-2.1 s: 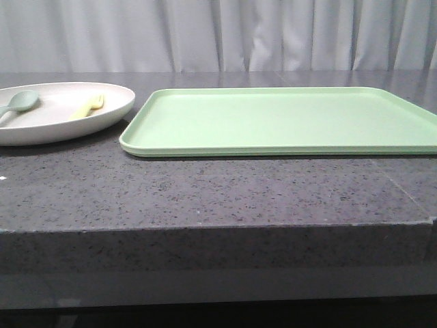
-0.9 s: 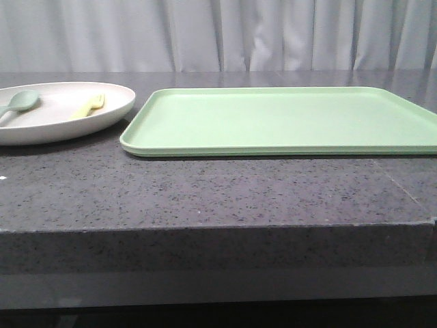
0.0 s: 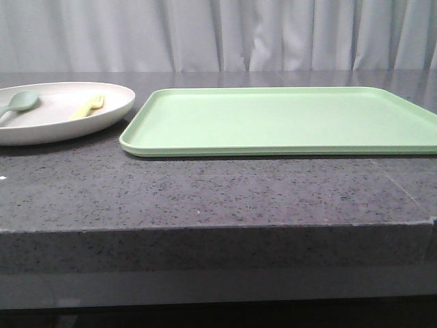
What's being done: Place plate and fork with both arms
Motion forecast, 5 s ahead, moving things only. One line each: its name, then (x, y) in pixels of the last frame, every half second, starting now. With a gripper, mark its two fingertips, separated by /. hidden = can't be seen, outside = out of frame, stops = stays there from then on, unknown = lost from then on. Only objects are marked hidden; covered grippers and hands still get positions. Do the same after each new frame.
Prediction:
pale pink plate: (53, 113) (53, 113) (53, 113) (53, 113) (53, 113) (53, 113) (53, 113) (55, 113) (103, 78) (193, 70) (244, 87)
yellow fork: (86, 108) (86, 108) (86, 108) (86, 108) (86, 108) (86, 108) (86, 108) (87, 112) (149, 78) (229, 71) (274, 89)
grey-green spoon: (12, 106) (12, 106) (12, 106) (12, 106) (12, 106) (12, 106) (12, 106) (19, 101) (76, 69) (157, 61) (203, 79)
robot's left gripper: outside outside outside outside outside outside outside outside (23, 86)/(25, 84) (126, 70)/(128, 69) (169, 99)/(171, 97)

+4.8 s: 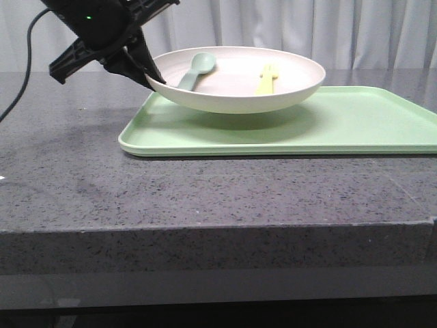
pale pink plate: (236, 80) (256, 99) (256, 105) stops
yellow fork: (266, 81) (285, 101) (285, 106) stops
grey-green spoon: (196, 71) (215, 90) (214, 97) stops
robot's left gripper: (160, 89)/(162, 88) (180, 108)/(182, 107) (181, 113)/(183, 112) (174, 120)/(193, 107) (149, 98)/(178, 83) outside outside outside stops
robot's right gripper: outside outside outside outside outside outside outside outside outside (304, 31)/(349, 34) (265, 81)/(304, 83)

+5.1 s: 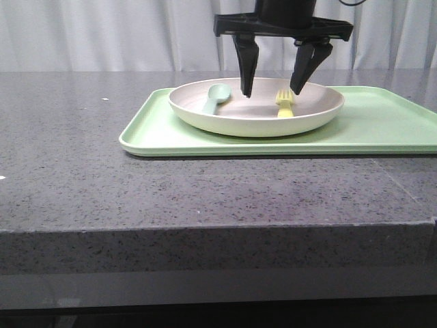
yellow fork: (285, 107) (285, 107) (285, 107) (286, 107) (288, 106) (313, 82) (365, 45) (401, 45) (398, 92) (386, 118) (386, 118)
robot's right gripper: (265, 88)/(304, 89) (282, 93)/(321, 95) (281, 105)/(315, 107) (290, 106)/(305, 107) (291, 106)/(303, 106) (295, 71)/(307, 72) outside/(362, 1) (413, 51)/(427, 51) (398, 103)/(411, 103) (389, 106)/(414, 107) (402, 50)/(432, 51)

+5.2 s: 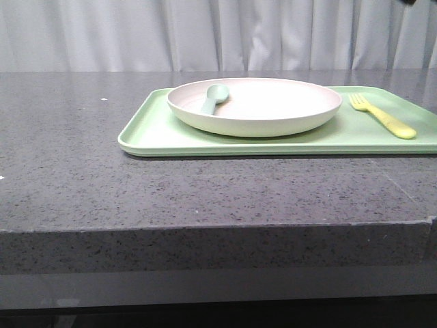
robot's right gripper: (428, 2)/outside outside outside outside outside outside stops

